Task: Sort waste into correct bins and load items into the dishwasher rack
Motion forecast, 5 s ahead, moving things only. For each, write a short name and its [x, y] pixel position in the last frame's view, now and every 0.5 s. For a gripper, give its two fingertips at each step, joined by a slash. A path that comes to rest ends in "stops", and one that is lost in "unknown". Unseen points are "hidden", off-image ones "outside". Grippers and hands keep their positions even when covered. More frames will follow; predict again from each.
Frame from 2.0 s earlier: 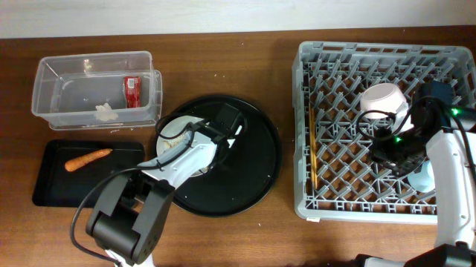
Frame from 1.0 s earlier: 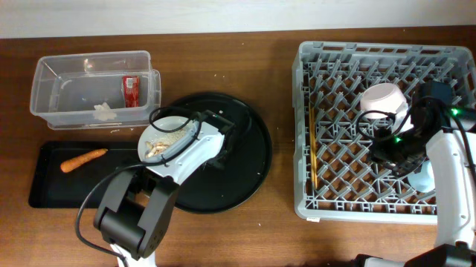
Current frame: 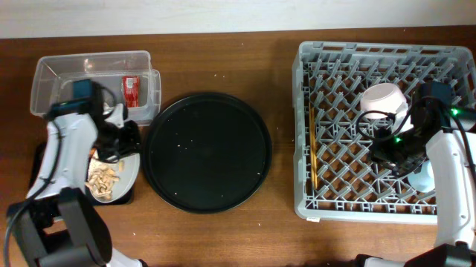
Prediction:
white plate: [110, 172] [120, 150] [116, 145] [135, 136] [205, 111] [275, 87] [326, 82] [334, 92] [329, 97] [324, 101] [318, 105]
rice and food scraps: [103, 176] [116, 162] [121, 159] stops
robot's left gripper: [140, 150]/[140, 150] [127, 127]/[127, 127] [104, 126]/[104, 126] [97, 131]/[97, 131] [144, 117]/[144, 117] [278, 98]/[278, 98] [336, 92]/[336, 92] [345, 99]/[345, 99] [319, 112]/[329, 112] [265, 116]/[291, 121] [114, 155]/[150, 142]
robot's right gripper: [368, 158]/[382, 164] [368, 158]/[382, 164] [368, 158]/[382, 164] [368, 158]/[382, 164] [377, 165]/[393, 170] [397, 175]/[414, 182] [409, 177]/[426, 188] [404, 180]/[420, 191] [404, 180]/[420, 191] [403, 179]/[419, 190] [326, 141]/[350, 142]

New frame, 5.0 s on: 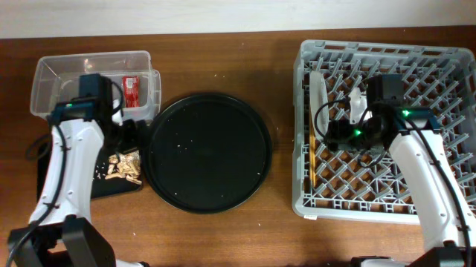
robot's left gripper: [114, 155]/[150, 142] [94, 177]/[133, 159] [90, 181]/[130, 164] [90, 181]/[130, 164] [90, 182]/[130, 164] [90, 182]/[130, 164] [89, 182]/[130, 165] [108, 168]/[151, 163] [127, 168]/[168, 170] stops
robot's right gripper: [326, 141]/[350, 142] [336, 152]/[375, 153] [337, 156]/[377, 157] [360, 159]/[405, 161] [337, 162]/[377, 160] stops

